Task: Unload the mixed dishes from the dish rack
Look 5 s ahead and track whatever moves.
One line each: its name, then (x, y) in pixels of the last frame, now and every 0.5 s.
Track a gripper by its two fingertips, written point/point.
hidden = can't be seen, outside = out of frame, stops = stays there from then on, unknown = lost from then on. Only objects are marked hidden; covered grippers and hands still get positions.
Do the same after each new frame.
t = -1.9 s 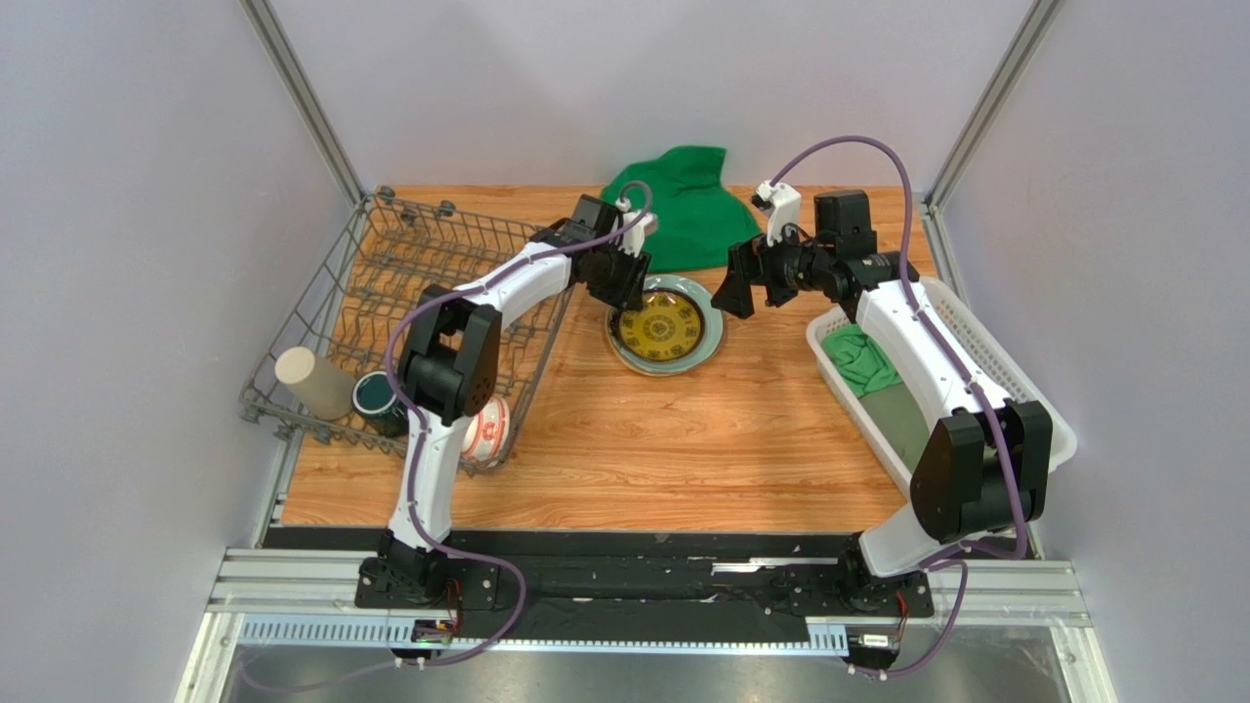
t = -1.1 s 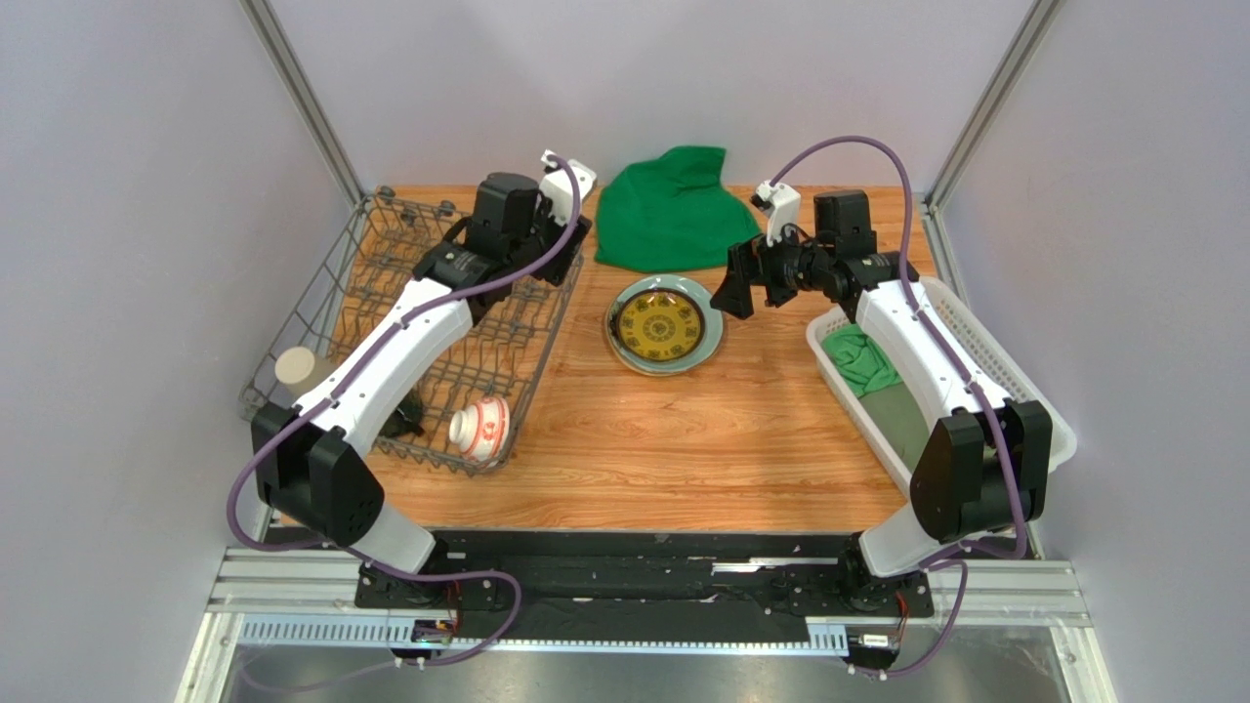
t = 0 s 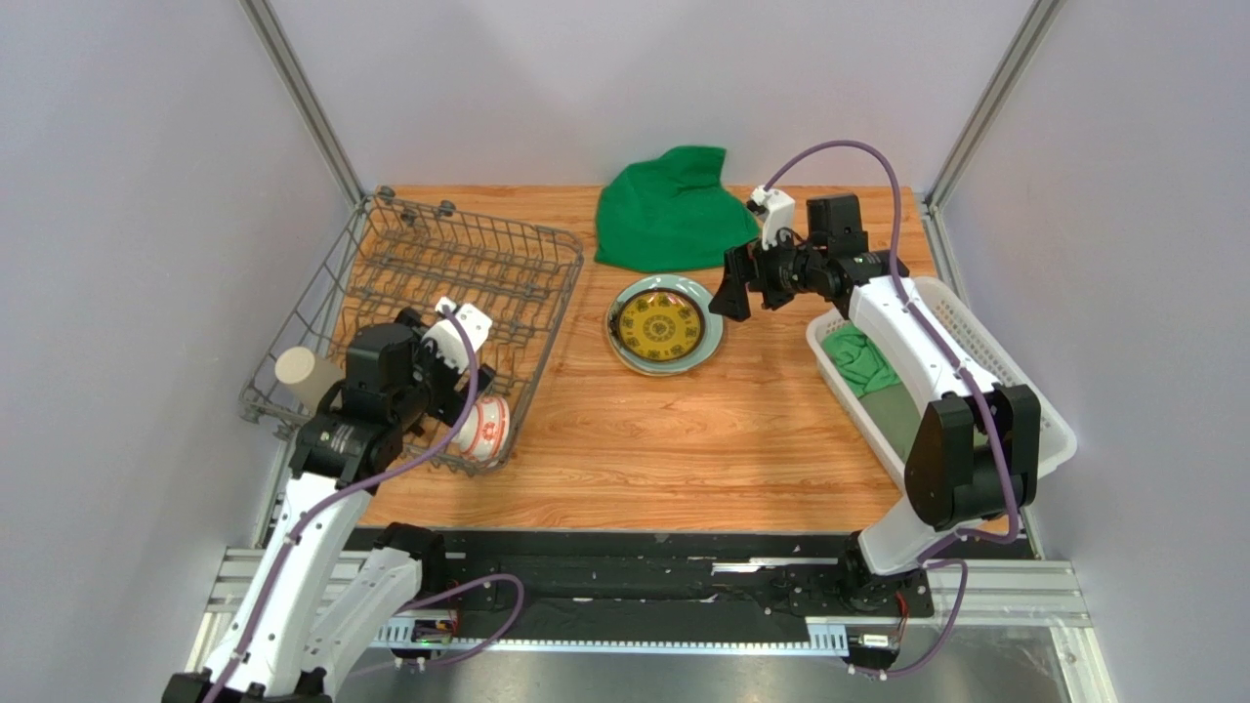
robot's left gripper: (419, 347)/(467, 382) (421, 378)/(461, 420) (420, 381)/(449, 426) (435, 386)/(455, 433) (447, 397)/(462, 443) (450, 394)/(464, 438) (450, 393)/(464, 436) (455, 403)/(465, 443) stops

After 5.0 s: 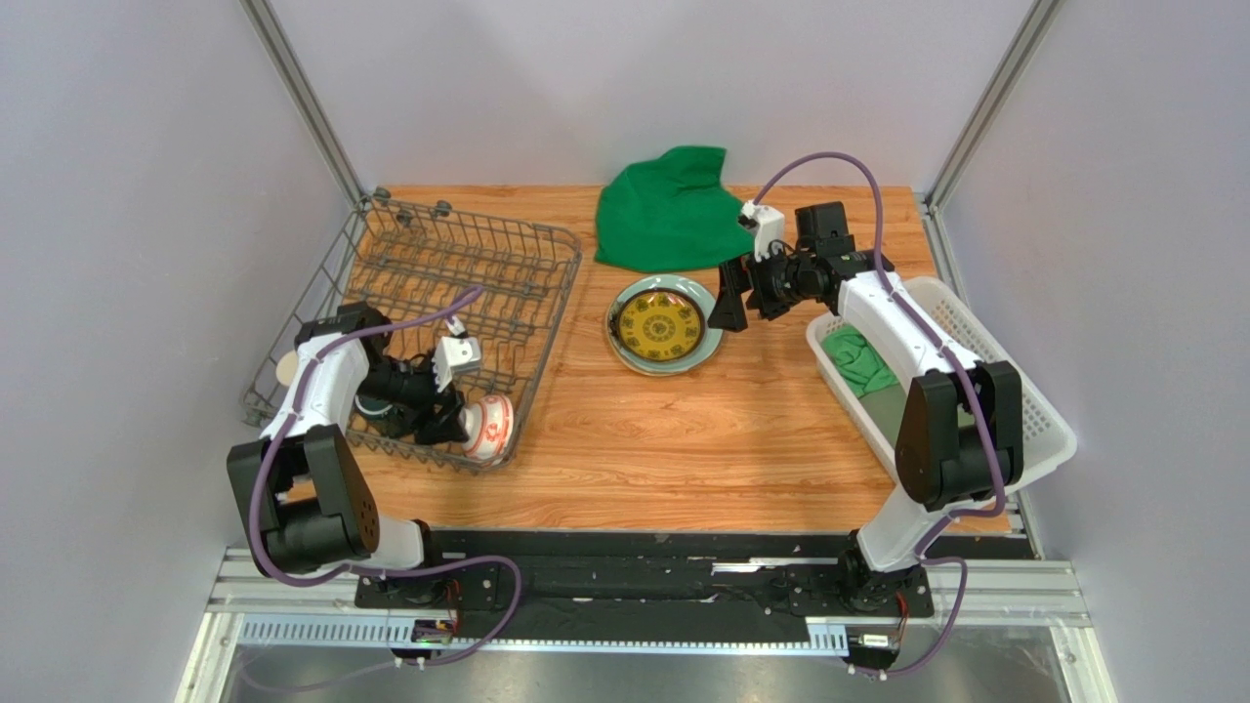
red and white patterned bowl: (486, 426) (486, 426) (486, 426) (485, 425) (480, 421) (480, 402) (485, 377) (491, 363) stops
robot's left gripper: (461, 407)/(468, 438) (463, 412)/(468, 438) (464, 413)/(469, 437) (461, 409)/(466, 433) (459, 401)/(464, 426) (457, 378)/(466, 403) (461, 350)/(473, 373) (468, 339)/(482, 362) stops
robot's right gripper: (711, 323)/(747, 305) (711, 325)/(747, 308) (711, 325)/(747, 308) (711, 325)/(747, 308) (711, 325)/(747, 308) (711, 325)/(747, 308) (673, 328)/(698, 314) (604, 344)/(615, 329) (559, 343)/(568, 337) (531, 361)/(539, 357) (524, 369)/(532, 366)

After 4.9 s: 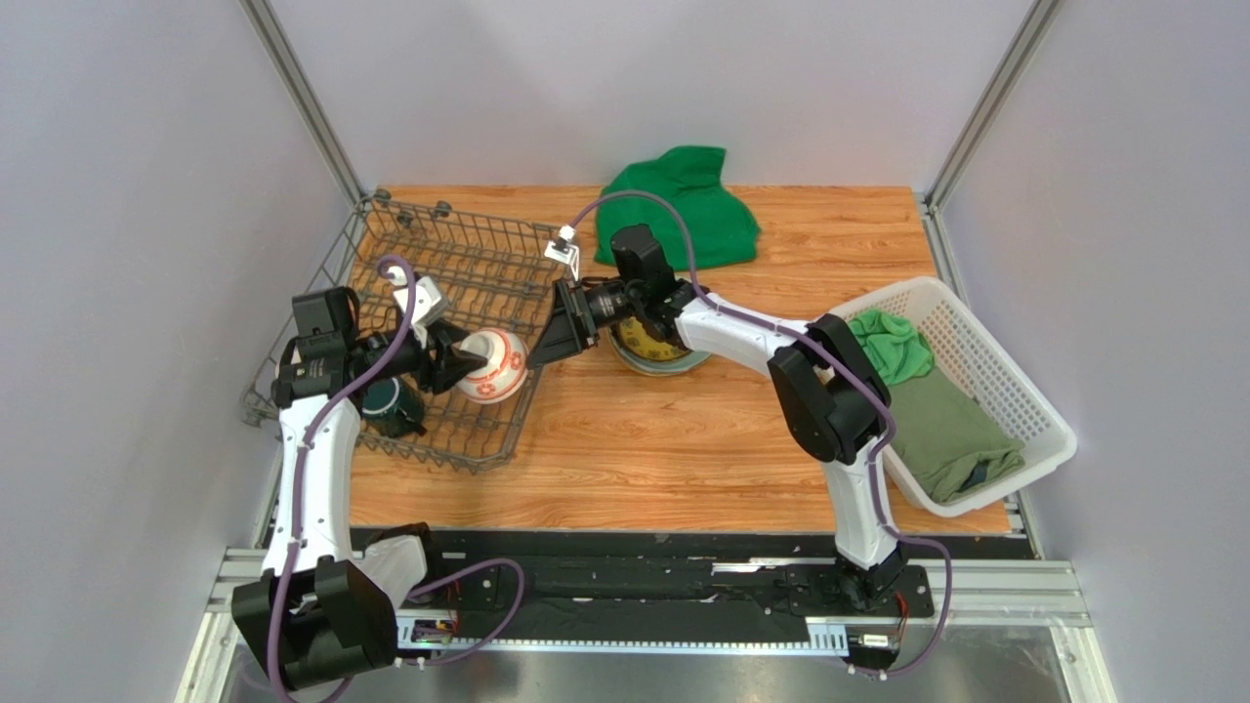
red and white patterned bowl: (494, 365) (496, 367) (501, 368) (503, 370) (487, 367) (463, 359) stops
robot's left gripper: (470, 336)/(486, 359) (473, 340)/(488, 362) (474, 343)/(489, 366) (474, 348)/(490, 369) (481, 355)/(481, 355) (478, 355)/(478, 355) (462, 346)/(473, 357) (447, 335)/(475, 362) (446, 352)/(475, 386) (450, 365)/(472, 399) (460, 375)/(471, 395)
robot's right gripper: (525, 364)/(533, 361) (511, 375)/(518, 372) (509, 373)/(517, 371) (508, 375)/(514, 373) (501, 391)/(503, 390) (501, 386)/(506, 381) (513, 355)/(529, 337) (521, 343)/(542, 321) (522, 346)/(550, 318) (523, 328)/(555, 297) (537, 336)/(569, 303)

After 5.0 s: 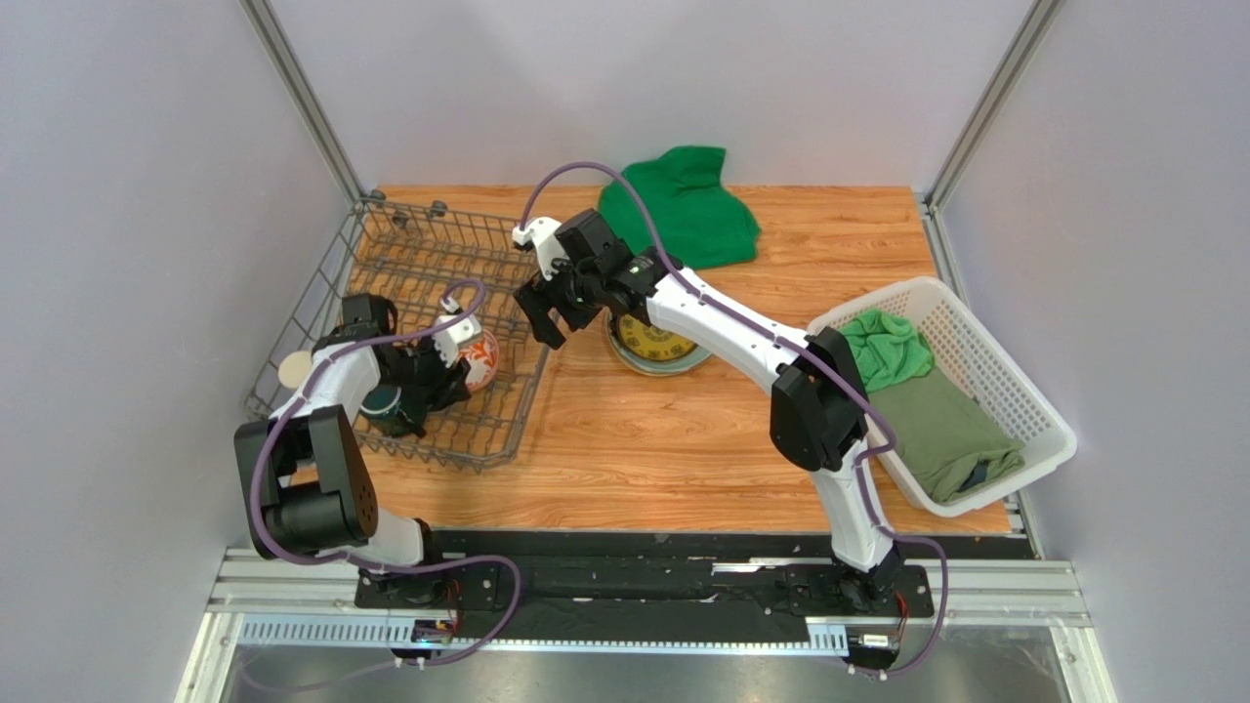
red and white patterned bowl: (467, 359) (459, 359) (461, 356) (457, 334) (485, 342) (493, 352) (503, 355) (511, 355) (516, 357) (523, 357) (556, 346)
robot's left gripper: (461, 376)/(472, 395) (468, 383)/(470, 387) (464, 375)/(465, 376) (459, 356)/(459, 357) (486, 382)/(486, 382) (496, 396)/(496, 396) (501, 399)/(501, 399) (507, 404)/(507, 404) (513, 406)/(513, 406) (511, 385)/(511, 411) (496, 361)/(502, 409)
robot's right gripper: (538, 337)/(570, 305) (546, 344)/(578, 312) (550, 345)/(581, 313) (552, 340)/(583, 310) (544, 321)/(573, 293) (529, 340)/(556, 309) (530, 362)/(557, 332) (525, 367)/(545, 344) (528, 352)/(528, 352) (530, 351)/(531, 351) (556, 346)/(557, 346)

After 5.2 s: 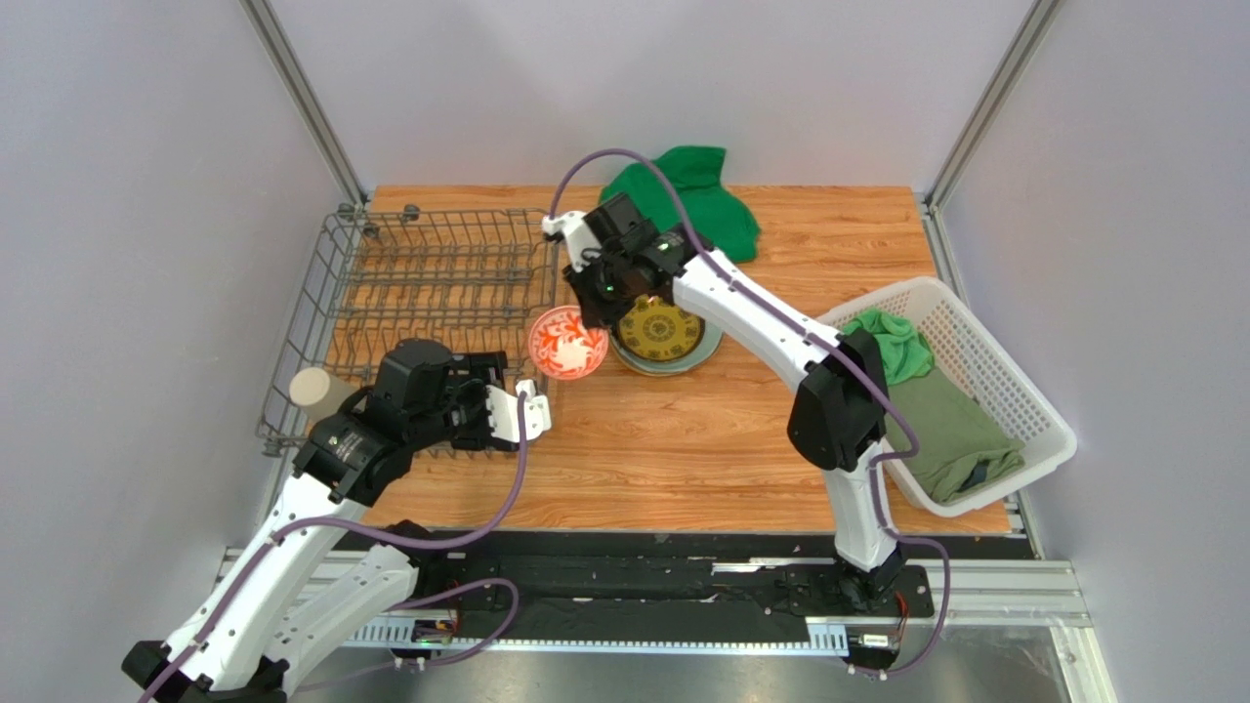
red and white patterned bowl: (568, 342) (650, 338) (707, 376) (722, 391) (718, 395) (715, 399) (721, 404) stops
robot's left gripper: (493, 362)/(501, 411) (498, 371)/(509, 418) (502, 358)/(520, 405) (504, 339)/(529, 386) (501, 337)/(527, 383) (498, 335)/(525, 382) (494, 332)/(522, 378) (488, 330)/(518, 376) (472, 326)/(505, 370) (431, 305)/(472, 346) (347, 329)/(402, 356)
robot's right gripper: (589, 323)/(589, 323) (672, 324)/(672, 323) (731, 368)/(732, 367) (736, 374)/(737, 373) (733, 379)/(734, 379) (730, 386)/(731, 386) (735, 389)/(736, 389) (736, 391)/(736, 391) (734, 397)/(739, 393) (722, 405)/(750, 384) (719, 366)/(755, 337)

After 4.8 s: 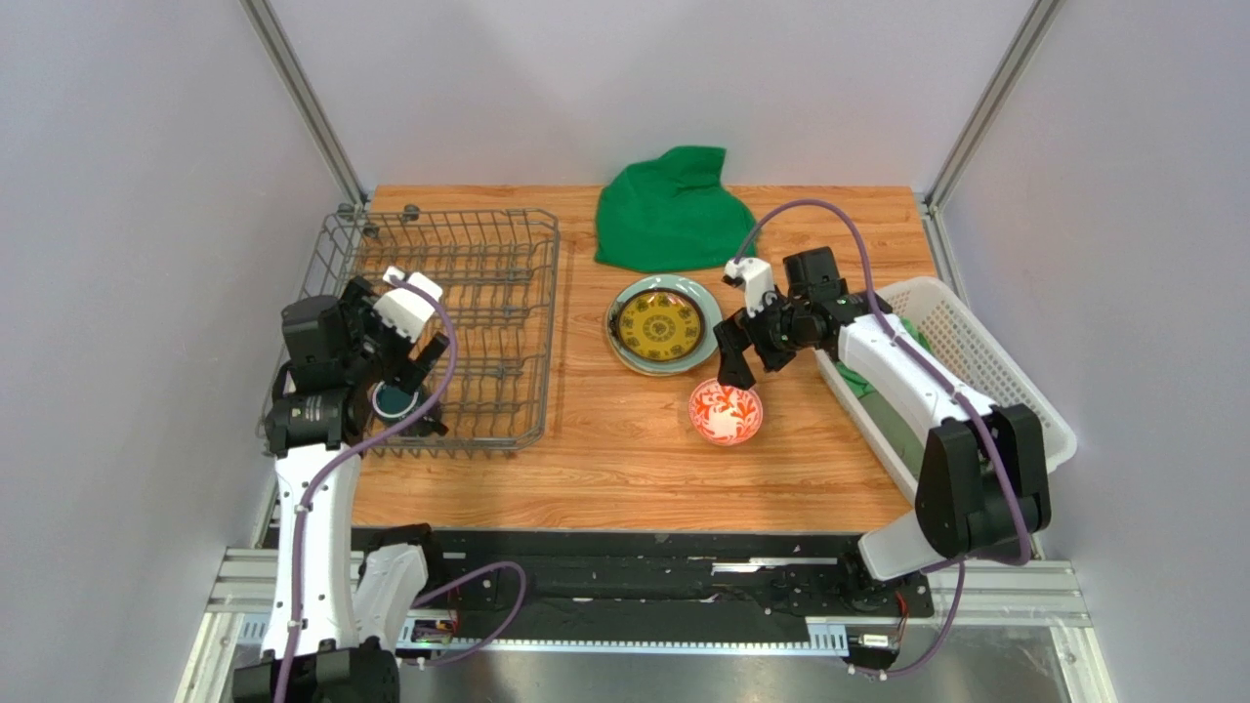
tall beige cup: hidden (338, 408) (338, 408) (338, 407) (338, 401) (335, 356) (393, 317) (455, 307) (484, 256) (523, 237) (538, 232)
robot's left gripper: (375, 314)/(425, 348) (304, 361)/(362, 374) (289, 387)/(343, 390) (297, 387)/(342, 389) (302, 381)/(340, 384) (287, 335)/(329, 342) (352, 297)/(391, 317) (419, 281)/(442, 307) (448, 230)/(465, 252) (490, 214)/(495, 224) (515, 212)/(512, 220)
robot's right gripper: (720, 380)/(754, 352) (718, 363)/(755, 334) (718, 363)/(755, 335) (718, 363)/(755, 336) (717, 365)/(754, 337) (716, 357)/(753, 330) (681, 312)/(713, 291) (632, 289)/(653, 264) (599, 272)/(618, 242) (578, 251)/(596, 219) (571, 247)/(586, 218)

